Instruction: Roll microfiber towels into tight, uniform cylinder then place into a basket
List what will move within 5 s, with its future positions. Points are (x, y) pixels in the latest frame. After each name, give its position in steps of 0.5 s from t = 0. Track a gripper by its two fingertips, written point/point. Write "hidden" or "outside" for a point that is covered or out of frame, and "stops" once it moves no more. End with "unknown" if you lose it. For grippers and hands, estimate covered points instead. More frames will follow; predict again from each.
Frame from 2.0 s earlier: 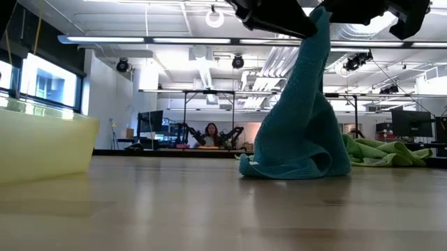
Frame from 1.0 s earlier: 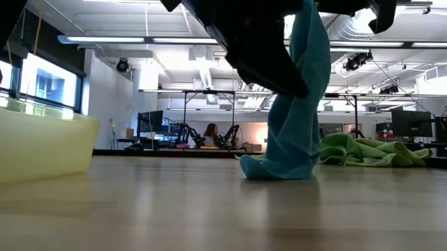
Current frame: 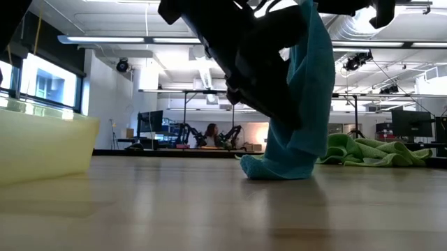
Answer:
teal microfiber towel: (298, 101) (286, 104) (254, 104) (244, 102) (236, 100) (216, 97) (223, 86) (237, 125) (259, 139) (251, 146) (247, 150)
robot's left gripper: (301, 117)/(302, 117) (249, 66)/(249, 66) (205, 30)/(205, 30) (193, 37)/(193, 37) (186, 40)/(186, 40) (177, 27)/(177, 27) (174, 26)/(174, 26) (178, 71)/(178, 71) (167, 90)/(167, 90) (177, 114)/(177, 114) (174, 125)/(174, 125)
robot's right gripper: (302, 7)/(302, 7) (305, 19)/(305, 19) (316, 32)/(316, 32) (309, 38)/(309, 38) (291, 51)/(291, 51) (283, 52)/(283, 52) (276, 42)/(276, 42) (324, 116)/(324, 116) (360, 117)/(360, 117) (324, 126)/(324, 126) (309, 143)/(309, 143)

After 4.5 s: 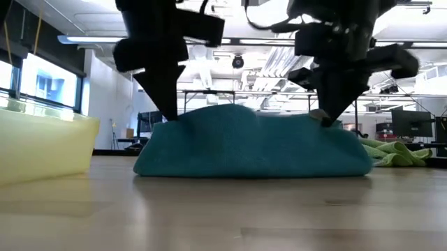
teal microfiber towel: (251, 146) (247, 150) (243, 154) (240, 157) (240, 157) (240, 158) (240, 158) (240, 159) stops
robot's left gripper: (177, 114)/(177, 114) (174, 125)/(174, 125) (180, 129)/(180, 129) (182, 130)/(182, 130) (189, 127)/(189, 127) (188, 133)/(188, 133) (186, 133)/(186, 133) (184, 134)/(184, 134) (182, 136)/(182, 136) (173, 133)/(175, 138) (178, 134)/(179, 138)
robot's right gripper: (324, 126)/(324, 126) (309, 143)/(309, 143) (294, 144)/(294, 144) (293, 143)/(293, 143) (297, 145)/(297, 145) (296, 144)/(296, 144) (297, 149)/(296, 148) (299, 145)/(293, 140) (305, 157)/(299, 155) (302, 156)/(296, 154) (305, 172)/(299, 169)

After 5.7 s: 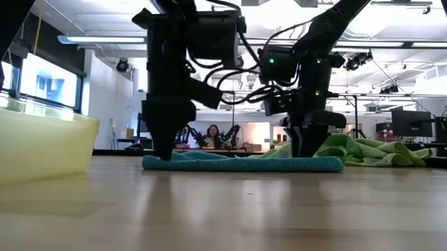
teal microfiber towel: (242, 162) (257, 164) (273, 165) (278, 165) (264, 167) (243, 170) (240, 171) (237, 173) (239, 174) stops
robot's left gripper: (166, 154)/(166, 157) (156, 150)/(154, 152) (200, 132)/(197, 135) (215, 156)/(214, 157) (188, 171)/(188, 171) (195, 128)/(195, 127) (196, 128)/(196, 128) (177, 166)/(177, 166) (213, 120)/(213, 120) (227, 44)/(227, 44) (222, 46)/(222, 46)
robot's right gripper: (306, 175)/(300, 172) (306, 175)/(300, 172) (315, 152)/(309, 151) (339, 152)/(334, 151) (329, 153)/(324, 150) (312, 157)/(309, 154) (320, 162)/(318, 158) (311, 167)/(306, 160) (292, 152)/(287, 146) (314, 117)/(309, 115) (347, 120)/(345, 123)

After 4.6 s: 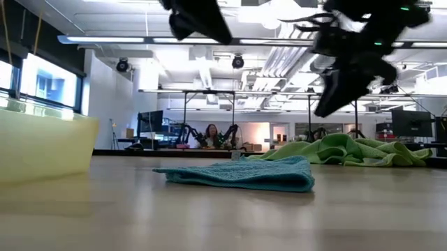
teal microfiber towel: (241, 174) (241, 174) (241, 174) (241, 174) (241, 174) (241, 174) (241, 174) (241, 174) (241, 174) (246, 173) (268, 171)
robot's left gripper: (229, 33)/(229, 33) (217, 54)/(217, 54) (218, 61)/(218, 61) (219, 66)/(219, 66) (224, 77)/(224, 73) (243, 118)/(243, 117) (229, 158)/(228, 160) (242, 154)/(243, 155) (280, 119)/(284, 115) (274, 96)/(280, 88) (246, 85)/(247, 79)
robot's right gripper: (321, 115)/(316, 114) (349, 119)/(347, 124) (357, 128)/(351, 129) (359, 130)/(353, 131) (360, 130)/(353, 131) (361, 131)/(354, 131) (340, 109)/(339, 116) (320, 84)/(318, 93) (304, 137)/(306, 141) (299, 164)/(301, 163) (287, 144)/(288, 143)

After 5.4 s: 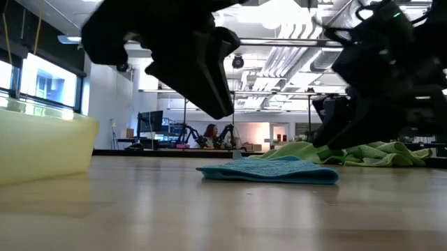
teal microfiber towel: (268, 171) (268, 171) (268, 171) (268, 171) (269, 170) (271, 168) (273, 165) (272, 161) (268, 160) (266, 162) (264, 164)
robot's left gripper: (235, 104)/(229, 107) (226, 137)/(214, 142) (229, 149)/(214, 156) (221, 174)/(211, 179) (221, 178)/(220, 179) (225, 155)/(226, 155) (227, 153)/(228, 153) (228, 154)/(229, 153) (223, 155)/(224, 155) (223, 163)/(223, 163) (223, 162)/(223, 162)
robot's right gripper: (327, 147)/(313, 144) (334, 162)/(318, 154) (343, 172)/(322, 163) (343, 182)/(321, 174) (340, 182)/(338, 182) (346, 171)/(346, 171) (345, 161)/(341, 162) (370, 163)/(341, 165) (337, 154)/(319, 153) (321, 92)/(305, 99) (311, 154)/(299, 150)

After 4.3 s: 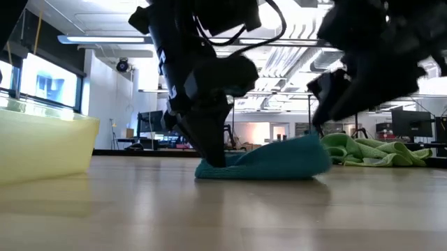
teal microfiber towel: (267, 161) (265, 163) (263, 166) stops
robot's left gripper: (223, 163)/(224, 163) (223, 162)/(223, 162) (223, 162)/(223, 162) (218, 157)/(222, 157) (233, 124)/(234, 122) (218, 160)/(220, 163) (226, 135)/(227, 135) (231, 142)/(230, 146) (223, 163)/(222, 172) (219, 173)/(219, 174) (223, 141)/(224, 141)
robot's right gripper: (332, 115)/(315, 119) (321, 140)/(306, 141) (319, 169)/(306, 163) (324, 173)/(311, 167) (327, 176)/(314, 170) (328, 176)/(315, 171) (328, 176)/(315, 171) (327, 176)/(313, 171) (327, 176)/(314, 171) (326, 176)/(322, 175) (336, 176)/(335, 176)

